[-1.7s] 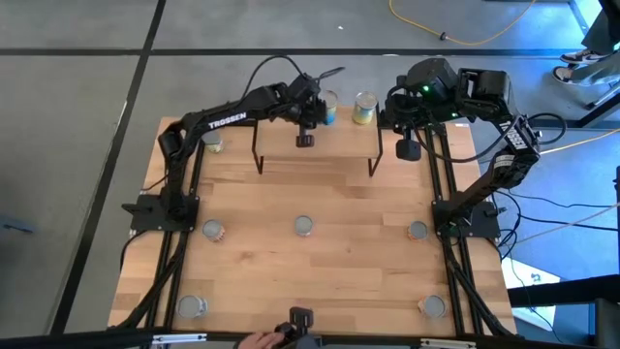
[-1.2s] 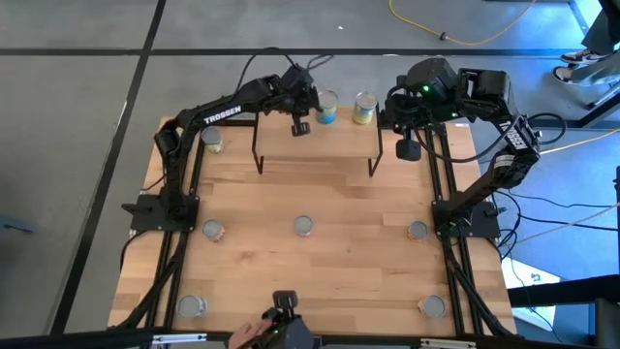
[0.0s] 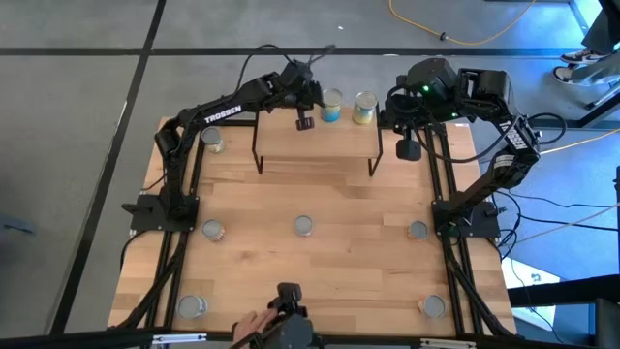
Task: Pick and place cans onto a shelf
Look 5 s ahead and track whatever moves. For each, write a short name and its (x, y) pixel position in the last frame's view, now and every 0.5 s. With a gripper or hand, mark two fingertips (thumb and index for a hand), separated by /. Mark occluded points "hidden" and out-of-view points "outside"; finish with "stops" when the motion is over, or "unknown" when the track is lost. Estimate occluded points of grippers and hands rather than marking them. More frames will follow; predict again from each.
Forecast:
robot's left gripper: (317, 98)/(317, 98) (305, 94)/(305, 94) (279, 140)/(279, 140) (259, 197)/(259, 197) (231, 218)/(231, 218) (227, 222)/(227, 224) stops
robot's right gripper: (377, 126)/(377, 126) (378, 124)/(378, 124) (378, 124)/(378, 124) (374, 141)/(374, 141) (374, 152)/(374, 151) (374, 152)/(374, 152) (381, 170)/(380, 170) (392, 205)/(392, 205) (411, 247)/(411, 246) (421, 274)/(421, 272) (417, 276)/(417, 276)

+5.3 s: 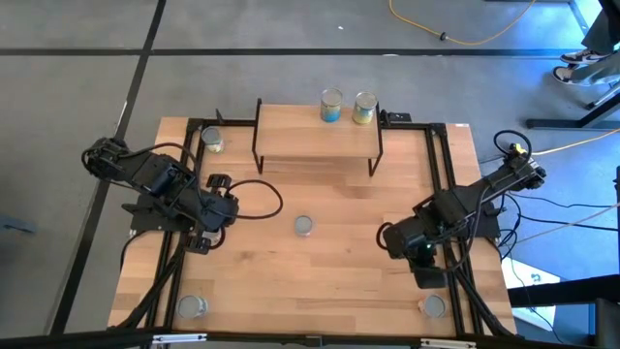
orange-labelled can: (432, 306) (432, 306) (432, 306) (432, 306) (432, 306) (432, 306) (432, 306) (432, 306) (423, 306) (415, 306) (404, 296)
robot's left gripper: (230, 223)/(228, 227) (230, 223)/(229, 227) (233, 224)/(232, 227) (235, 225)/(234, 228) (236, 225)/(235, 229) (237, 225)/(236, 229) (239, 226)/(237, 230) stops
robot's right gripper: (412, 273)/(412, 270) (423, 273)/(420, 268) (432, 291)/(430, 286) (432, 299)/(430, 294) (432, 297)/(430, 292) (431, 298)/(429, 293) (433, 299)/(432, 294) (431, 297)/(430, 292) (431, 297)/(430, 292) (425, 296)/(425, 295) (409, 293)/(409, 293)

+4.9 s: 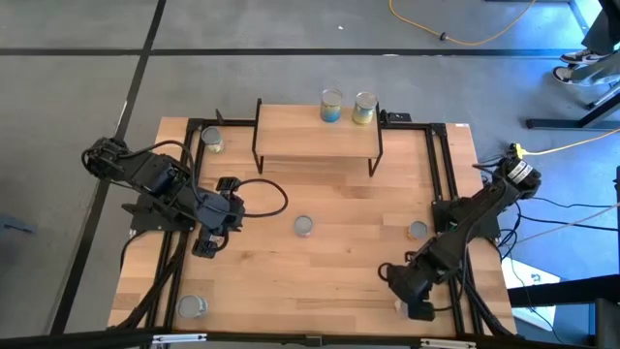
orange-labelled can: (408, 305) (391, 257) (376, 202) (368, 160) (365, 141) (366, 139) (368, 139) (367, 140) (367, 140) hidden hidden
robot's left gripper: (242, 228)/(241, 231) (244, 222)/(243, 226) (250, 206)/(250, 210) (253, 193)/(254, 197) (255, 182)/(256, 186) (255, 182)/(256, 185) (255, 182)/(256, 185) (255, 182)/(255, 186) (231, 206)/(233, 209) (214, 224)/(217, 226) (220, 227)/(223, 229)
robot's right gripper: (411, 298)/(411, 297) (398, 254)/(398, 254) (382, 195)/(382, 195) (376, 139)/(376, 139) (372, 132)/(372, 132) (371, 134)/(372, 131) (374, 129)/(376, 126) (367, 120)/(369, 116) (352, 130)/(352, 126) (347, 144)/(347, 140) (347, 147)/(346, 142)

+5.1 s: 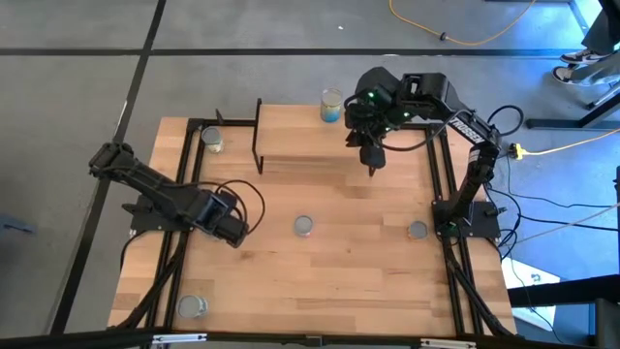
robot's left gripper: (220, 227)/(222, 229) (220, 234)/(222, 236) (220, 232)/(223, 234) (219, 231)/(222, 233) (216, 232)/(219, 233) (216, 233)/(217, 234) (218, 238)/(218, 238) (237, 216)/(237, 216) (267, 160)/(267, 160) (301, 149)/(301, 149) (316, 139)/(316, 139)
robot's right gripper: (347, 147)/(346, 142) (347, 147)/(347, 142) (347, 147)/(347, 142) (347, 147)/(347, 142) (347, 147)/(347, 142) (346, 159)/(345, 154) (346, 159)/(345, 154) (347, 163)/(346, 159) (346, 159)/(345, 154) (346, 149)/(345, 145) (351, 136)/(351, 132)

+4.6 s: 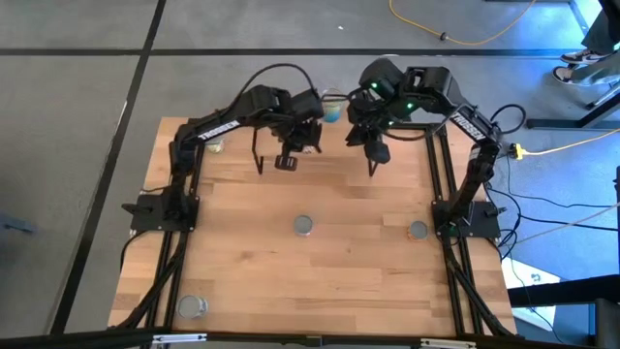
small red and white can: (307, 141) (314, 138) (322, 135) (322, 136) (320, 134) (318, 133) (318, 132) (319, 131) (319, 131) (322, 133) (329, 135)
operator's hand: outside outside outside outside outside outside outside (261, 341)/(247, 334) (274, 327)/(255, 320) (283, 331)/(262, 323) (291, 336)/(271, 328)
robot's left gripper: (304, 148)/(304, 148) (315, 140)/(315, 140) (317, 138)/(317, 139) (318, 138)/(317, 140) (318, 138)/(318, 140) (317, 130)/(317, 132) (306, 124)/(306, 126) (303, 132)/(303, 132) (306, 125)/(306, 125) (311, 127)/(311, 127) (322, 128)/(322, 128)
robot's right gripper: (347, 145)/(347, 141) (352, 136)/(351, 132) (352, 136)/(351, 132) (352, 136)/(351, 132) (352, 136)/(351, 132) (351, 136)/(351, 132) (351, 136)/(351, 132) (360, 124)/(360, 120) (364, 115)/(365, 110) stops

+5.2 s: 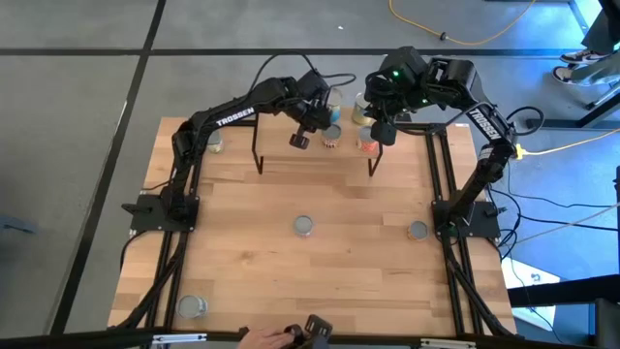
robot's left gripper: (323, 128)/(323, 128) (296, 137)/(296, 137) (264, 145)/(264, 145) (227, 154)/(227, 154) (209, 151)/(210, 152) (204, 147)/(208, 148) (213, 138)/(216, 138) (218, 137)/(221, 137) (217, 133)/(220, 133) (216, 133)/(219, 133) (217, 138)/(220, 138)
robot's right gripper: (365, 115)/(366, 111) (366, 117)/(367, 112) (366, 117)/(367, 112) (366, 118)/(367, 113) (366, 118)/(367, 113) (360, 134)/(359, 129) stops

